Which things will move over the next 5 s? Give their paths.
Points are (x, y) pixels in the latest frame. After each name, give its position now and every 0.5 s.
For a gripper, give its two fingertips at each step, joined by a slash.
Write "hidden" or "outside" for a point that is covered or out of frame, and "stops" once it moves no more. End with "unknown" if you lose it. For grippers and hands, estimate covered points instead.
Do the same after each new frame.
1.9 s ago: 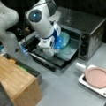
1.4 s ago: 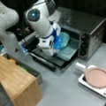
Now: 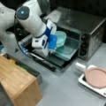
mint green bowl: (57, 39) (57, 39) (59, 37) (61, 35) (63, 35) (66, 34) (69, 40) (73, 51) (77, 65) (78, 76) (81, 88)
orange toy food: hidden (54, 40) (56, 38) (58, 37) hidden hidden (65, 41) (69, 51) (72, 64) (72, 71) hidden
gripper: (53, 46)/(54, 45) (53, 46)/(53, 45) (54, 44)/(54, 44) (56, 43)/(56, 43) (57, 41)/(58, 41) (60, 43)/(60, 42) (61, 50)/(62, 49) (64, 60)/(64, 59) (68, 76)/(68, 75) (70, 89)/(70, 88) (74, 101)/(74, 100)

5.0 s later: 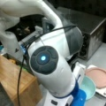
mint green bowl: (81, 88) (82, 98) (83, 102) (84, 104) stops
gripper: (74, 101)/(74, 100) outside outside outside outside outside outside outside outside/(81, 97) (76, 98)/(84, 82) (77, 85)/(86, 70)

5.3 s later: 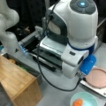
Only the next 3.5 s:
gripper: (76, 73)/(86, 61) (70, 65)/(80, 54) (62, 60)/(73, 50) (58, 55)/(68, 46) (59, 53)/(68, 44) stops

